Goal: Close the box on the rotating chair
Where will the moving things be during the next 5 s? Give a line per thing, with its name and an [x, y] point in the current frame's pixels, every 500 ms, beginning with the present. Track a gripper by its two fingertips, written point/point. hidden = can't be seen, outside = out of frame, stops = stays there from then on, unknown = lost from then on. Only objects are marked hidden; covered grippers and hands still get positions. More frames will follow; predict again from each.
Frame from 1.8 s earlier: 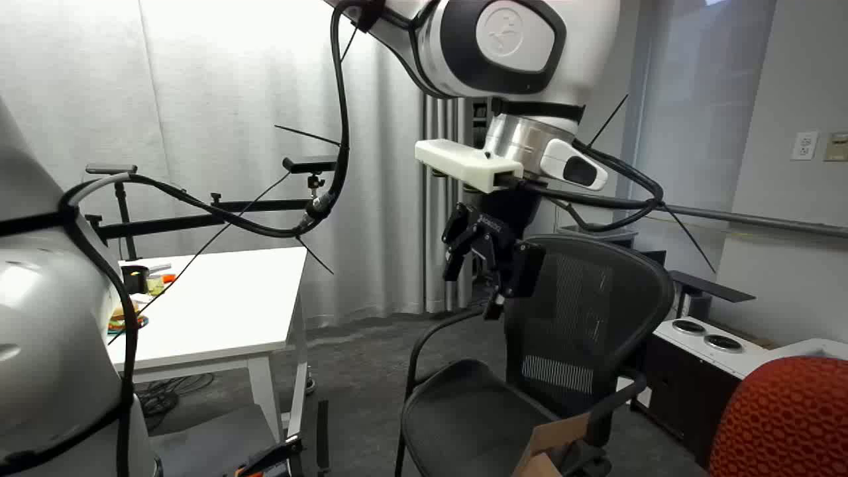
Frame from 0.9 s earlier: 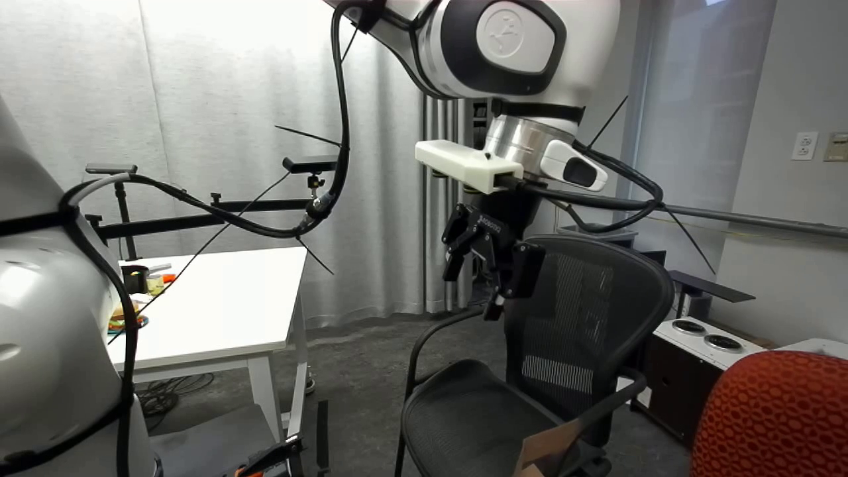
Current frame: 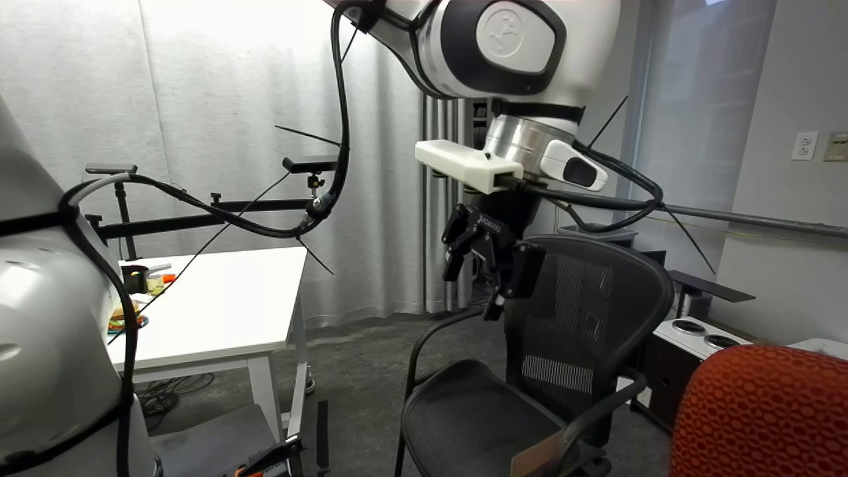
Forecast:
orange swivel chair: [765, 415] [756, 413] [746, 411] [736, 410] [726, 409] [716, 409] [708, 409] hidden hidden [673, 415] [667, 416]
gripper: [491, 319]/[452, 284] [490, 319]/[452, 284] [488, 320]/[449, 285] [481, 312]/[448, 275] [499, 314]/[464, 278] [583, 378]/[541, 330] outside/[550, 434] outside outside outside outside

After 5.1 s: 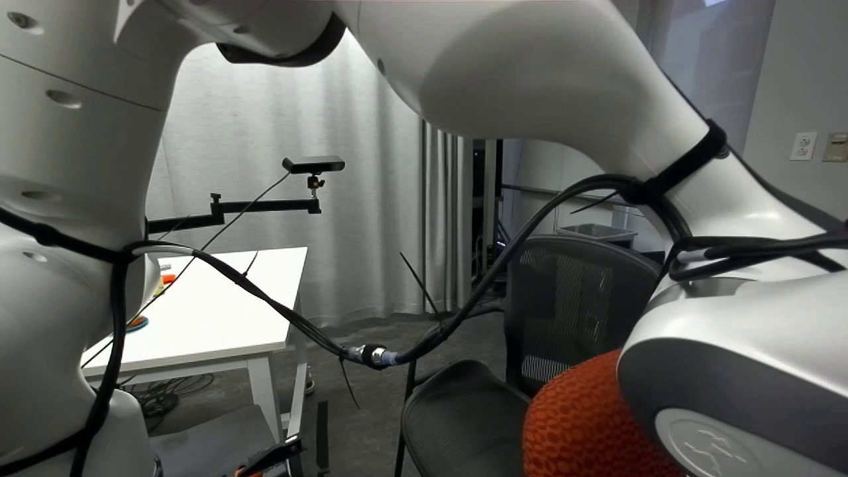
orange swivel chair: [665, 416] [660, 417] [657, 417] [655, 417] [657, 417] [672, 414] [695, 412] [705, 411] [710, 411] [714, 411] [717, 411]
gripper: outside outside outside outside outside outside/[635, 441] outside/[628, 445] outside/[623, 476] outside outside outside

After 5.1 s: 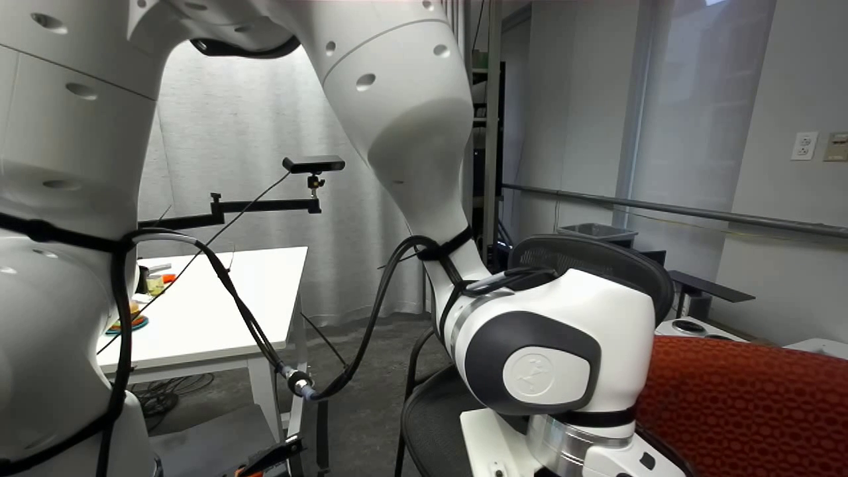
orange swivel chair: [717, 411] [717, 411] [717, 411] [717, 411] [717, 411] [717, 411] [716, 411] [714, 411] [709, 411] [703, 412] [699, 412]
gripper: outside outside outside outside outside outside outside outside outside outside/[660, 452] [763, 451]/[660, 426]

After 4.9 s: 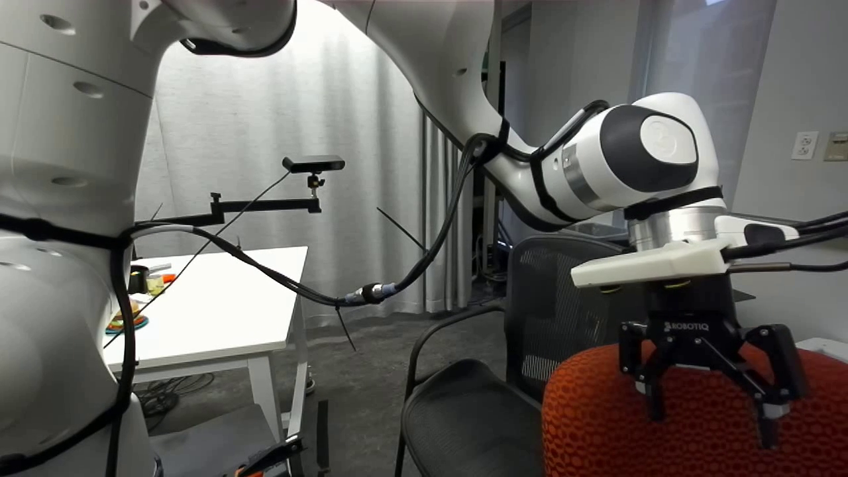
gripper: [770, 444]/[665, 421] outside/[647, 462] outside outside/[614, 466] [738, 440]/[647, 431] [774, 421]/[681, 418] [800, 473]/[693, 460] outside/[676, 468] outside/[642, 466] outside/[686, 471] outside/[769, 452]

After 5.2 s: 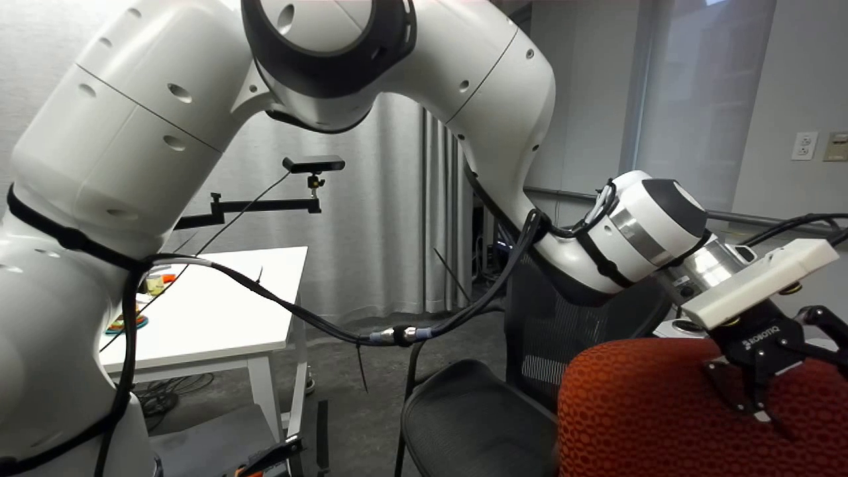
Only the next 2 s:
gripper: outside/[795, 437] outside/[815, 437] outside outside outside

